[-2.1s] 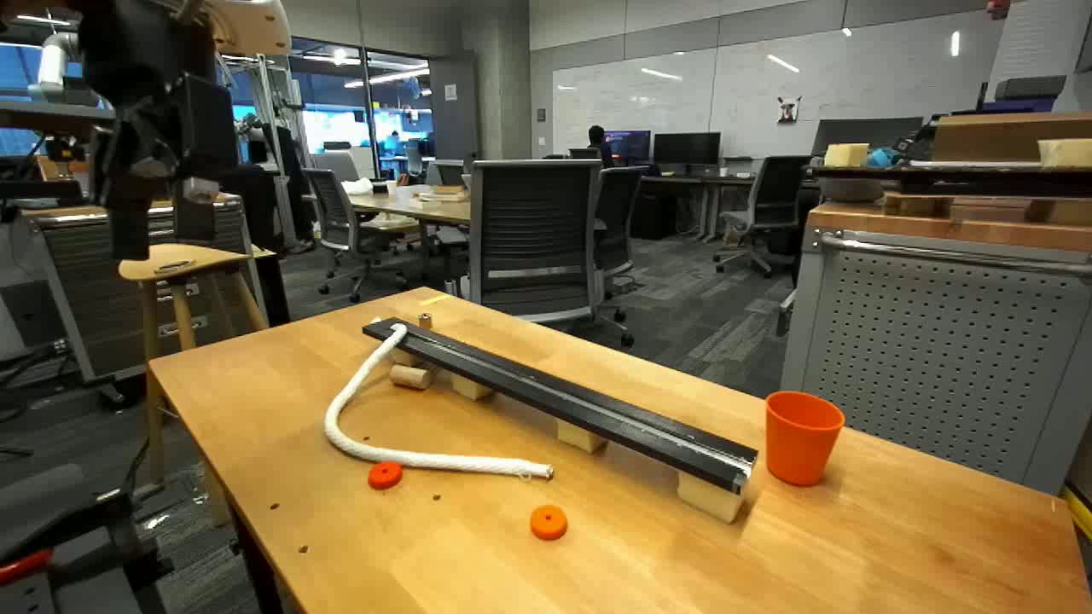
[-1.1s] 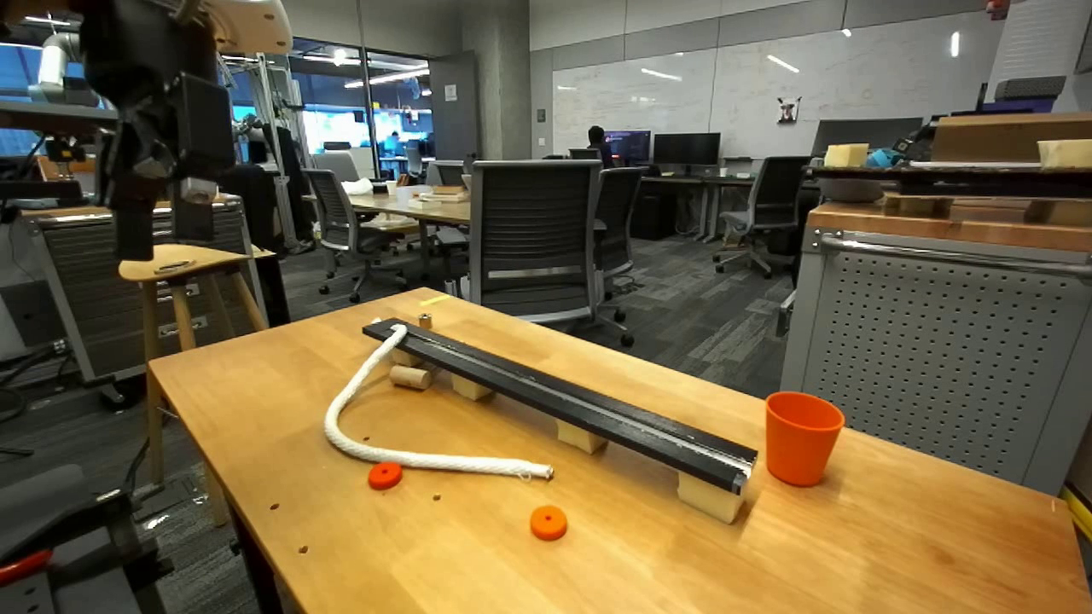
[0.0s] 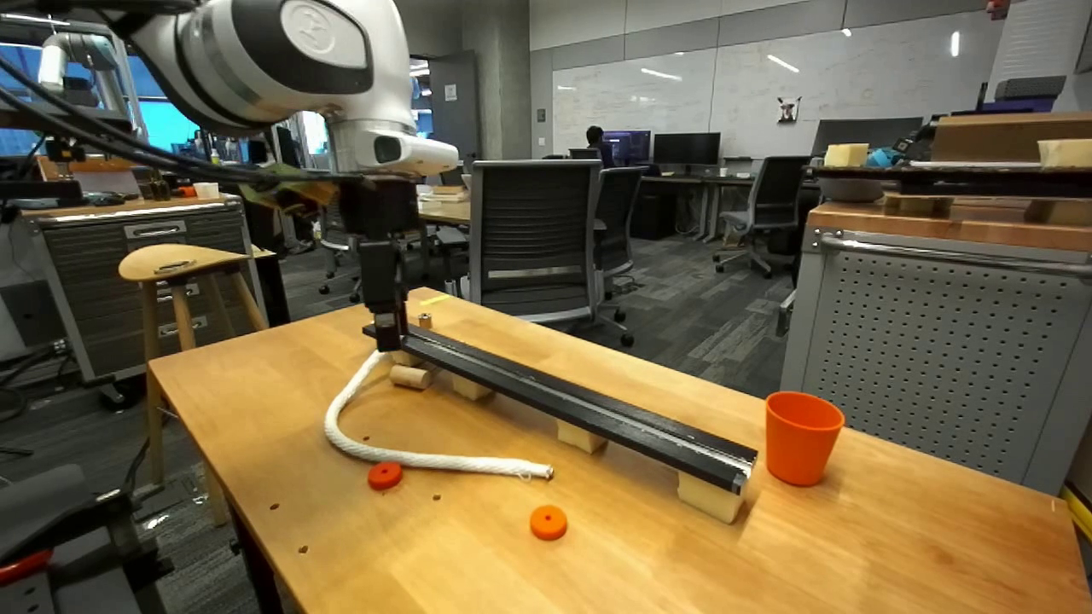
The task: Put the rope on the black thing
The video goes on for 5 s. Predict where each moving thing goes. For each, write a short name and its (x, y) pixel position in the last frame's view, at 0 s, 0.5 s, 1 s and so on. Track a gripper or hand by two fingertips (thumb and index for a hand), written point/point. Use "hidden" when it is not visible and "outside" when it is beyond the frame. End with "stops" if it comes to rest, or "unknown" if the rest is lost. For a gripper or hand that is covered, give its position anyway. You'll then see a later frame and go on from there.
white rope: (403, 426) (403, 426) (403, 426) (403, 426) (403, 426) (403, 426) (401, 434) (402, 436) (448, 418) (513, 378) (542, 353)
gripper: (394, 350)/(401, 336) (489, 398)/(507, 376) (499, 454)/(526, 427) (490, 464)/(523, 439) (491, 471)/(530, 444) (483, 486)/(525, 457) (482, 497)/(503, 483) (491, 493)/(496, 490) (529, 454)/(534, 451) (599, 382)/(604, 379) (641, 348)/(645, 345)

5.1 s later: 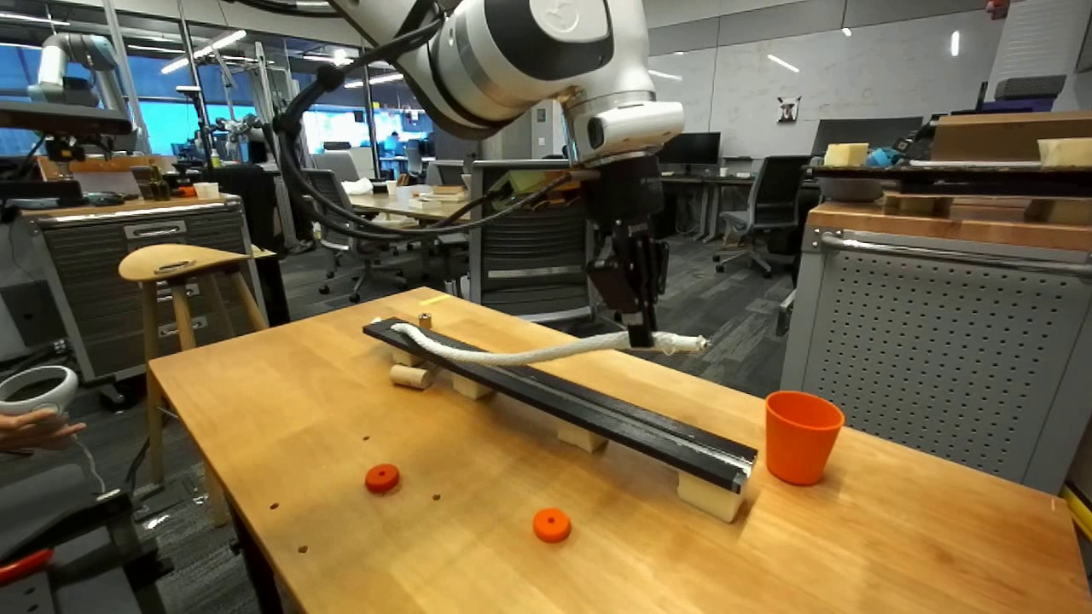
white rope: (546, 350) (562, 354) (570, 375) (570, 385) (572, 392) stops
human hand: (55, 411)/(84, 426) (75, 435)/(101, 448) (31, 455)/(41, 466) (50, 457)/(64, 460) (55, 466)/(77, 462) outside outside outside outside (15, 447)/(29, 454) outside
gripper: (645, 347)/(650, 344) (674, 365)/(678, 362) (682, 400)/(686, 397) (680, 415)/(684, 412) (682, 433)/(685, 430) (686, 441)/(689, 438) (692, 438)/(694, 436) (694, 442)/(697, 440) (701, 452)/(710, 443) (712, 456)/(732, 434) (727, 406)/(739, 385)

